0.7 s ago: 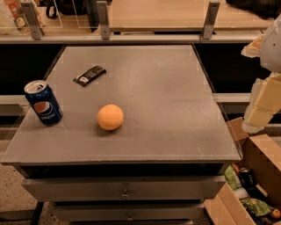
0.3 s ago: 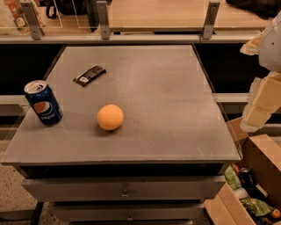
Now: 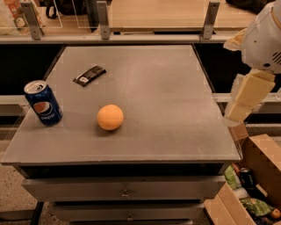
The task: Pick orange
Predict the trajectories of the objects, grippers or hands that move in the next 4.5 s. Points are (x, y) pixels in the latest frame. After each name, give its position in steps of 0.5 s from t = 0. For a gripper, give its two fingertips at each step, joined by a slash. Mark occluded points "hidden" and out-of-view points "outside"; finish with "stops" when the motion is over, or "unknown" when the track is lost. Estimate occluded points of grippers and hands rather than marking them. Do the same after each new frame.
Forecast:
orange: (110, 117) (110, 117) (110, 117) (110, 117) (110, 117) (110, 117) (110, 117) (110, 118) (110, 120) (114, 105)
robot gripper with cream fingers: (224, 46)/(227, 124) (193, 43)/(193, 114) (168, 45)/(169, 110) (146, 49)/(148, 109) (127, 58)/(133, 116) (113, 70)/(125, 128) (104, 84)/(122, 140) (98, 99)/(113, 141) (98, 112)/(107, 135) (103, 96)/(110, 120)

